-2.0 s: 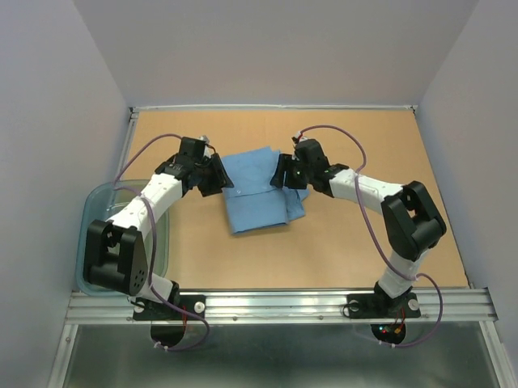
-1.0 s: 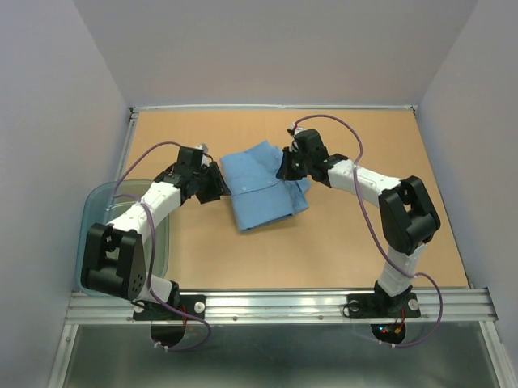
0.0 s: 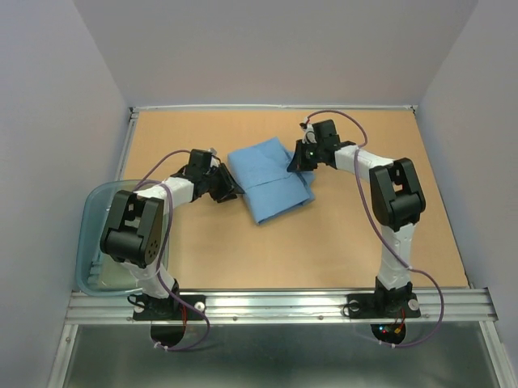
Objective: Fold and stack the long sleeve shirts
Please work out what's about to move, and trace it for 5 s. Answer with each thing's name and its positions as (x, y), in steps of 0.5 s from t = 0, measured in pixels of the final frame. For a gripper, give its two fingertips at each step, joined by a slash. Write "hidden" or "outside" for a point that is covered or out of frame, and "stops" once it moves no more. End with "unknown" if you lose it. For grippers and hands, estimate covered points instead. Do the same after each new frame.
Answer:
blue long sleeve shirt: (270, 180) (273, 178) (276, 177) (277, 176) (278, 173) (279, 174) (282, 175) (282, 175) (284, 175) (282, 175) (280, 180)
robot's left gripper: (236, 196)/(243, 191) (238, 195)/(244, 191) (243, 193)/(247, 191) (248, 191)/(248, 191) (249, 191)/(249, 191) (250, 191)/(250, 191) (258, 164)/(259, 164) (264, 178)/(265, 177) (265, 171)/(266, 171) (249, 165)/(250, 165) (248, 196)/(249, 196)
robot's right gripper: (288, 170)/(288, 170) (294, 169)/(294, 169) (295, 166)/(295, 166) (296, 166)/(296, 166) (299, 161)/(299, 161) (301, 163)/(310, 163) (306, 143)/(321, 145) (302, 182)/(311, 186) (318, 176)/(324, 180) (270, 193)/(276, 195) (300, 192)/(305, 196)

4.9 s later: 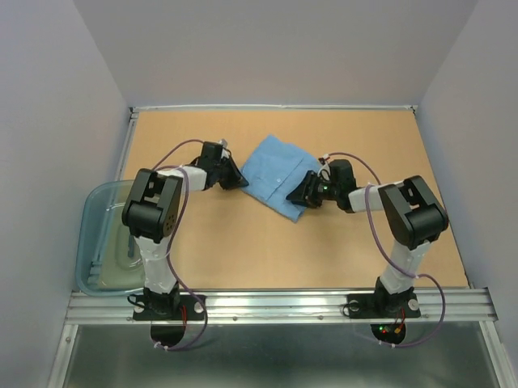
blue long sleeve shirt: (282, 178) (276, 188) (276, 188) (276, 189) (276, 190) (279, 191) (294, 194) stops
robot's left gripper: (247, 185)/(248, 184) (253, 200)/(254, 200) (232, 169)/(240, 163) (233, 173)/(241, 169) (237, 184)/(245, 180) (247, 193)/(253, 190) (265, 199)/(273, 196) (238, 215)/(245, 210) (247, 208)/(253, 203) (252, 204)/(252, 204) (252, 203)/(252, 203)
robot's right gripper: (288, 197)/(293, 201) (310, 173)/(317, 177) (287, 171)/(297, 173) (264, 191)/(277, 187) (261, 200)/(275, 194) (264, 199)/(279, 194) (276, 181)/(296, 174) (266, 193)/(283, 182) (262, 198)/(278, 185) (260, 202)/(274, 188) (265, 203)/(271, 195)

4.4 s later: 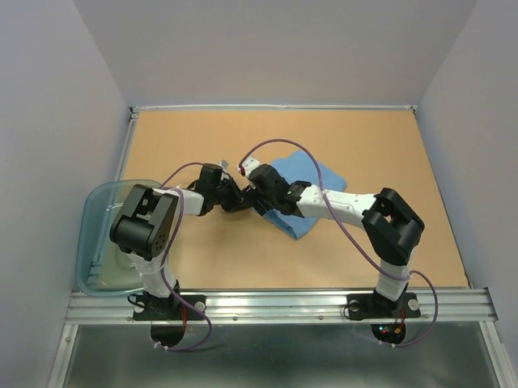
robot's left gripper: (252, 204)/(252, 204) (252, 203)/(252, 203) (252, 203)/(252, 203) (252, 203)/(252, 203) (248, 198)/(251, 196) (233, 186)/(240, 182) (270, 191)/(276, 189) (262, 208)/(266, 205) (257, 206)/(262, 203) (254, 204)/(259, 201) (245, 193)/(251, 190)
robot's right gripper: (260, 201)/(274, 187) (264, 203)/(272, 194) (270, 196)/(270, 196) (269, 206)/(269, 206) (261, 215)/(273, 197) (282, 192)/(297, 186) (279, 210)/(284, 211) (301, 232)/(304, 235) (287, 207)/(289, 208) (275, 231)/(277, 232) (295, 198)/(296, 200)

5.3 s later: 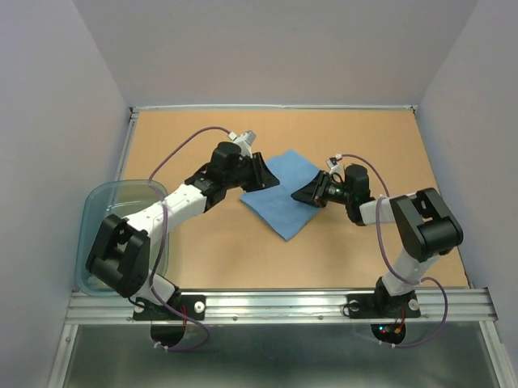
blue long sleeve shirt: (290, 193) (290, 193) (289, 193) (288, 193) (285, 194) (284, 194) (283, 194) (282, 194) (282, 194) (282, 194) (276, 192)
robot's left gripper: (271, 182)/(278, 181) (268, 208)/(274, 206) (265, 207)/(271, 205) (254, 204)/(260, 202) (266, 194)/(281, 200) (280, 225)/(291, 238) (274, 224)/(282, 234) (261, 228)/(269, 236) (267, 210)/(280, 217) (254, 193)/(268, 194) (249, 192)/(262, 192)
robot's right gripper: (291, 195)/(292, 197) (305, 197)/(306, 199) (314, 191)/(315, 193) (339, 178)/(343, 186) (323, 201)/(333, 214) (322, 202)/(331, 217) (327, 199)/(336, 214) (329, 204)/(342, 218) (329, 185)/(345, 197) (324, 190)/(334, 194) (320, 204)/(322, 205)

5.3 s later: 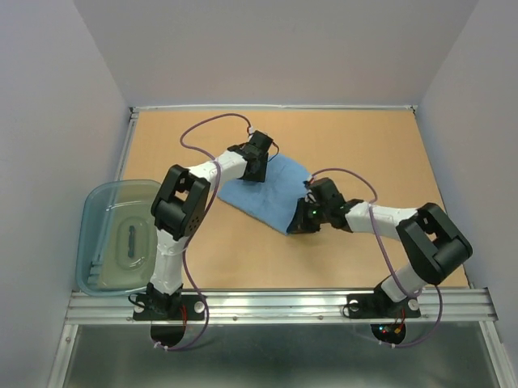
robot's left gripper: (245, 177)/(257, 179) (240, 160)/(254, 163) (271, 186)/(284, 193) (274, 210)/(285, 217) (272, 219)/(283, 226) (281, 209)/(293, 219) (280, 202)/(299, 218) (284, 197)/(302, 212) (282, 194)/(295, 204) (289, 200)/(289, 200) (298, 203)/(298, 203)
robot's right gripper: (288, 230)/(289, 230) (296, 197)/(311, 209) (304, 196)/(316, 213) (299, 184)/(308, 202) (304, 197)/(305, 197) (306, 192)/(306, 192) (305, 186)/(305, 186) (304, 186)/(304, 186) (306, 186)/(306, 186) (306, 185)/(307, 187) (343, 143)/(358, 162)

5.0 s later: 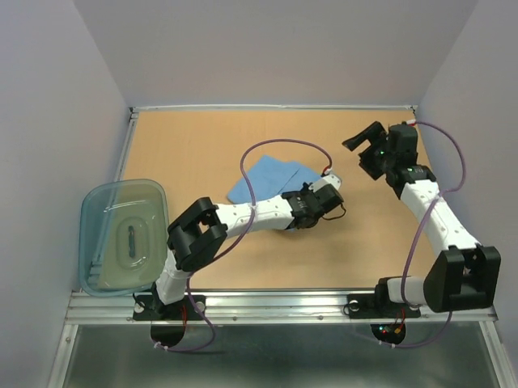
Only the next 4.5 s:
blue long sleeve shirt: (277, 192) (291, 190) (304, 188) (288, 194) (283, 196) (283, 196) (282, 196) (281, 195) stops
robot's left gripper: (298, 203)/(298, 203) (341, 163)/(341, 163) (284, 174)/(284, 174) (256, 189)/(257, 188) (229, 193)/(240, 187) (237, 176)/(250, 173) (238, 179)/(251, 176) (242, 182)/(252, 180) (246, 185)/(246, 185) (240, 191)/(240, 191)
robot's right gripper: (343, 143)/(358, 162) (387, 138)/(408, 158) (388, 136)/(410, 155) (355, 155)/(378, 168) (332, 174)/(352, 183) (323, 179)/(335, 187) (319, 182)/(324, 185) (316, 178)/(316, 178) (303, 167)/(303, 167) (299, 175)/(301, 176)

